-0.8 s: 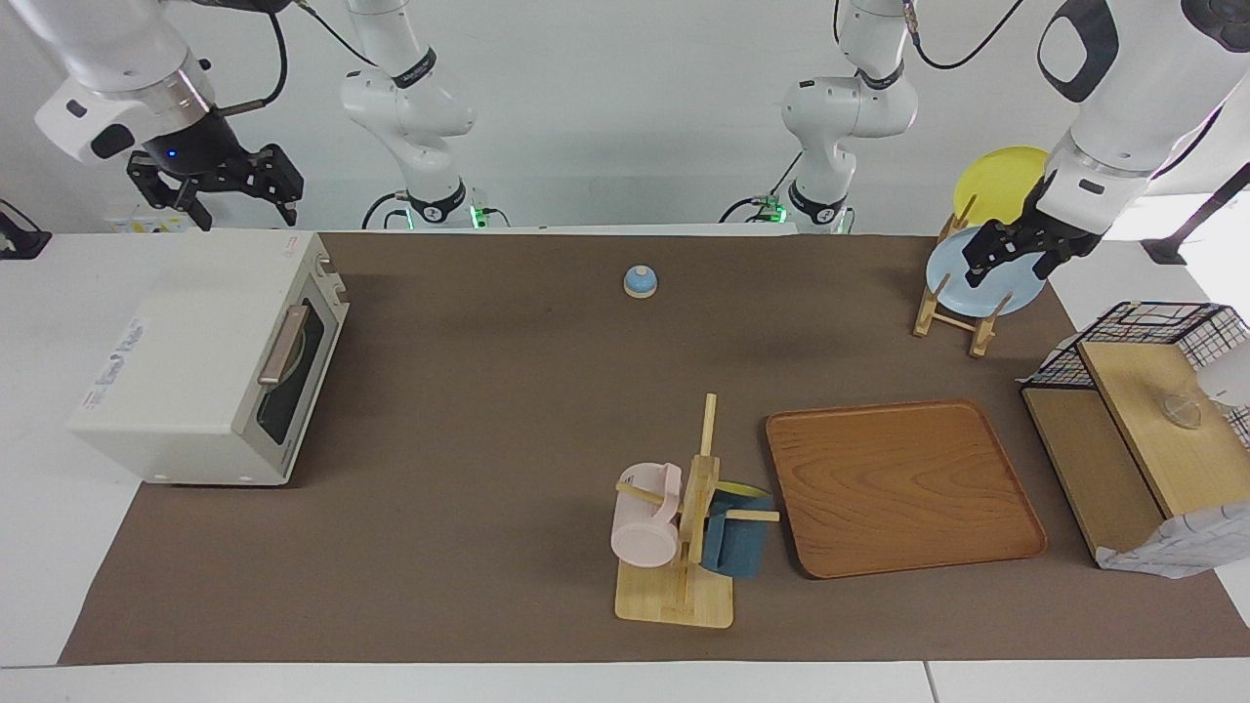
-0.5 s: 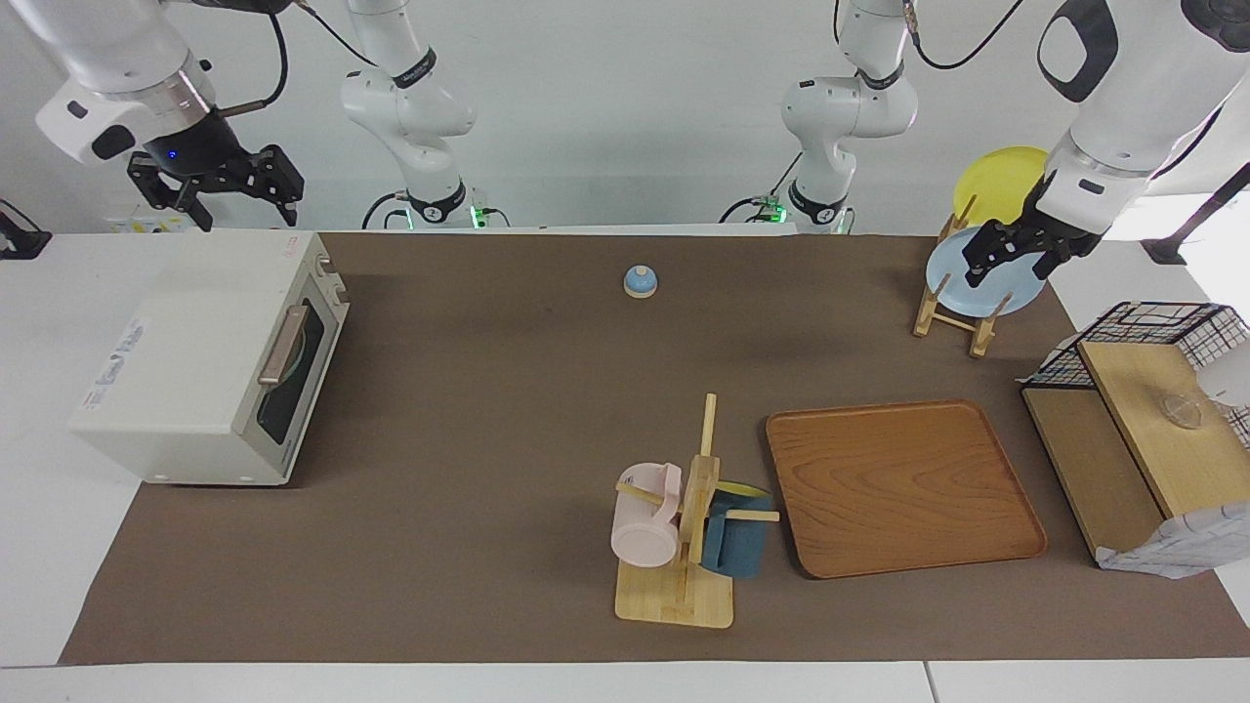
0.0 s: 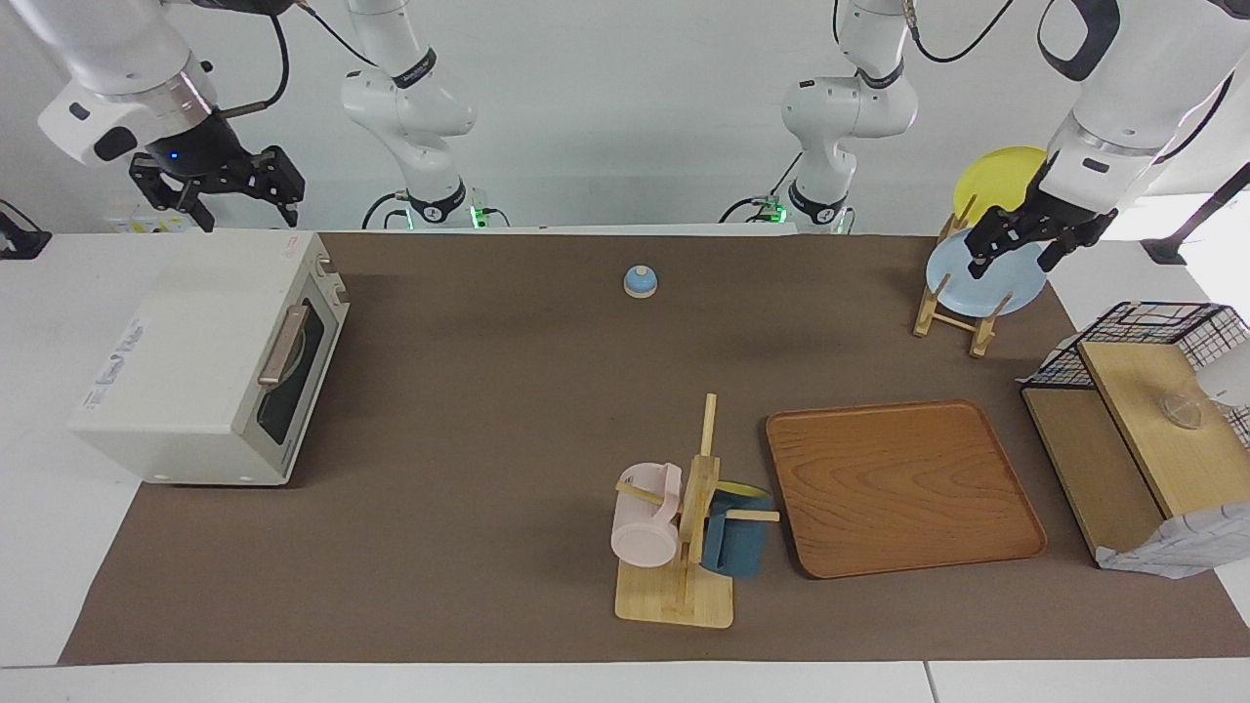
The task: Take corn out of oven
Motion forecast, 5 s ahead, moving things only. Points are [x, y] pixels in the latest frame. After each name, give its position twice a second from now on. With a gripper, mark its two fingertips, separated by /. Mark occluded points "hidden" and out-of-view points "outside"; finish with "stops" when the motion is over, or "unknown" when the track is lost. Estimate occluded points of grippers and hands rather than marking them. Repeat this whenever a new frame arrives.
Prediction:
toaster oven door: [295, 373] [295, 373] [295, 373] [295, 373] [297, 373] [341, 385] [359, 400] stops
robot's right gripper: [212, 226]/[290, 222] [253, 265]/[282, 262] [271, 320]/[272, 320] [283, 342]/[284, 342] [295, 349]/[296, 349] [392, 404]/[392, 404] [412, 425]/[413, 424] [430, 424]/[467, 419] [358, 385]/[398, 386] [347, 377]/[385, 380] [346, 366]/[383, 369]

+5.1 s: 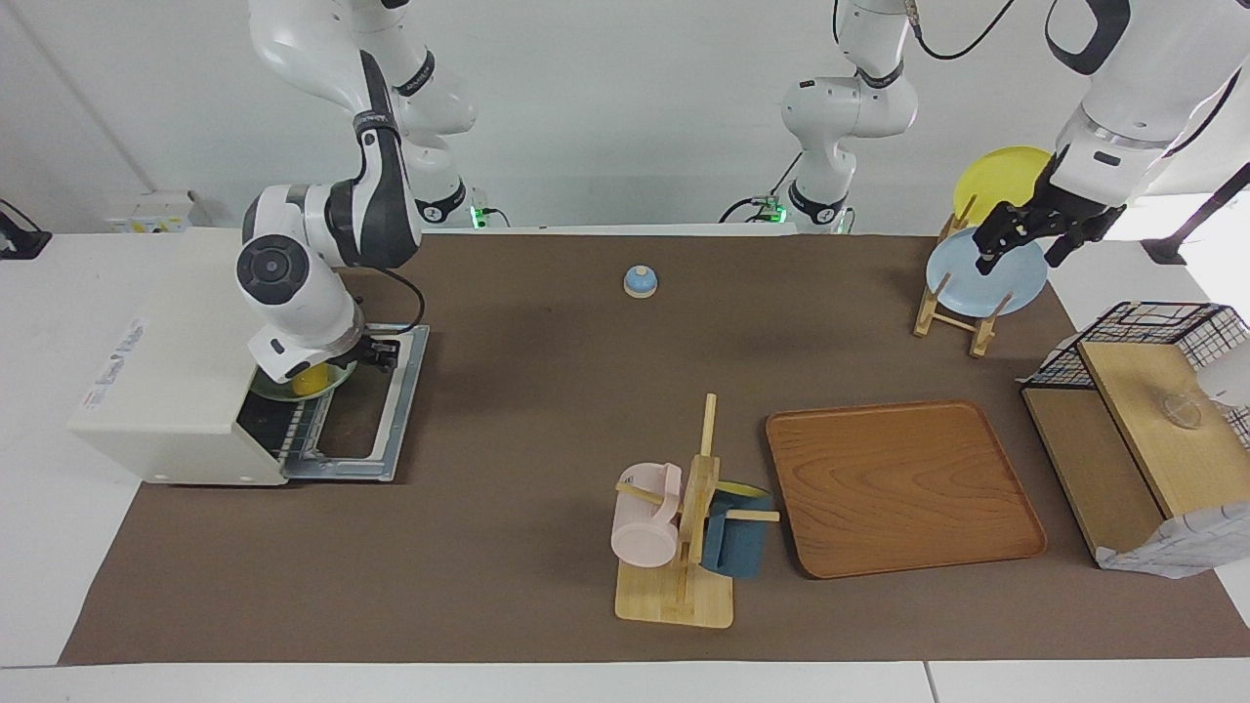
toaster oven door: [359, 400] [359, 400] [359, 400] [359, 400] [359, 400] [359, 400] [359, 400] [359, 400] [357, 397] [334, 381] [299, 374]
light green plate: [305, 357] [305, 358] [334, 378] [539, 341] [666, 375] stops
yellow corn cob: [305, 353] [305, 354] [332, 374] [546, 335] [672, 370] [670, 379] [670, 379] [670, 379] [712, 389] [870, 435] [880, 467]
robot's left gripper: [988, 269]/[1052, 261] [988, 269]/[1052, 261] [988, 269]/[1052, 261] [988, 269]/[1052, 261] [989, 266]/[1051, 258] [918, 308]/[971, 293] [723, 382]/[759, 354] [665, 397]/[696, 370] [689, 400]/[709, 382] [871, 451]/[895, 436] [871, 487]/[908, 468]
robot's right gripper: [345, 364]/[383, 367] [339, 363]/[365, 364] [388, 359]/[390, 359] [600, 335]/[602, 335] [713, 365]/[720, 365] [660, 369]/[714, 375] [466, 387]/[507, 391] [429, 392]/[430, 392] [417, 397]/[417, 397] [378, 365]/[379, 365] [282, 335]/[297, 334]

